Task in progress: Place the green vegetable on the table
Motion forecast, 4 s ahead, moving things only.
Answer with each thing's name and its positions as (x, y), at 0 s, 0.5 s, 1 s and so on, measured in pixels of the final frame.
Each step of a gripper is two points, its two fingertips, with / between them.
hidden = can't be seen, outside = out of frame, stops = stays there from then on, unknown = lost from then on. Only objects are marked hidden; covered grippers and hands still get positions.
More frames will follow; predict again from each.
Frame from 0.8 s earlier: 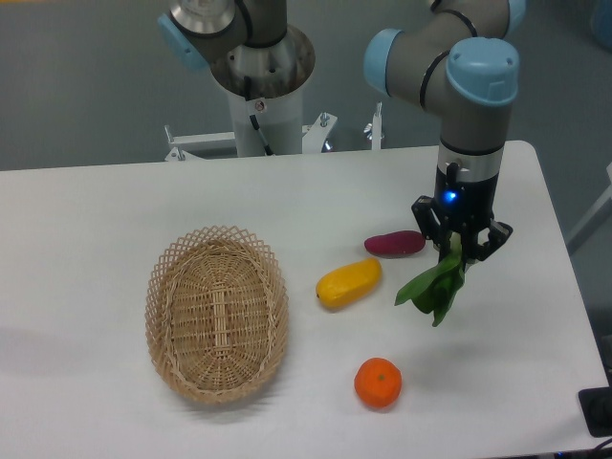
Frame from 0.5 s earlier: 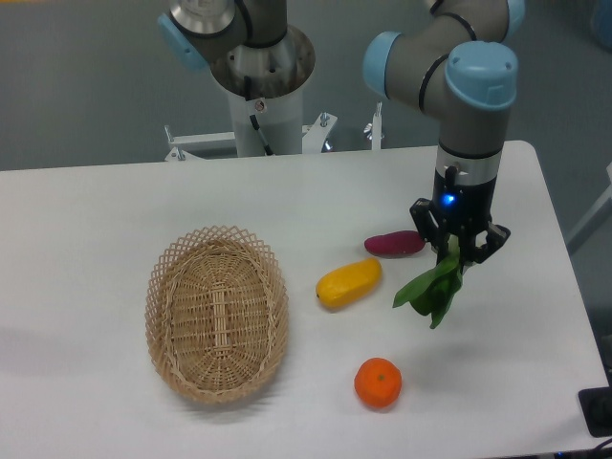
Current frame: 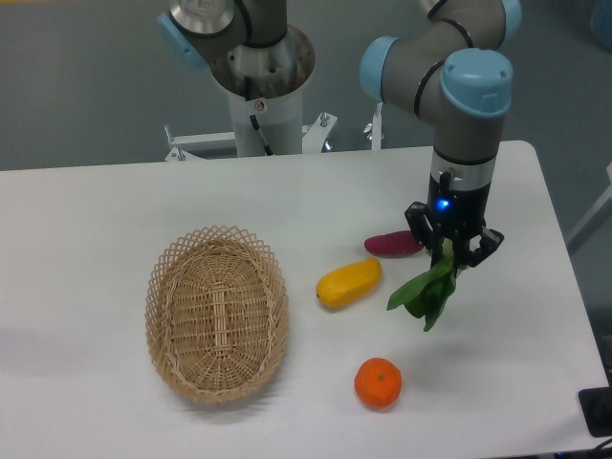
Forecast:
green leafy bok choy: (429, 287) (420, 296) (419, 321) (417, 325) (416, 328) stops
black two-finger gripper: (436, 263)/(460, 273) (427, 273)/(449, 284) (426, 299)/(447, 310) (418, 299)/(448, 314) (410, 299)/(449, 318) (410, 290)/(456, 314) (436, 255)/(487, 280) (463, 219)/(518, 246) (477, 199)/(535, 228)

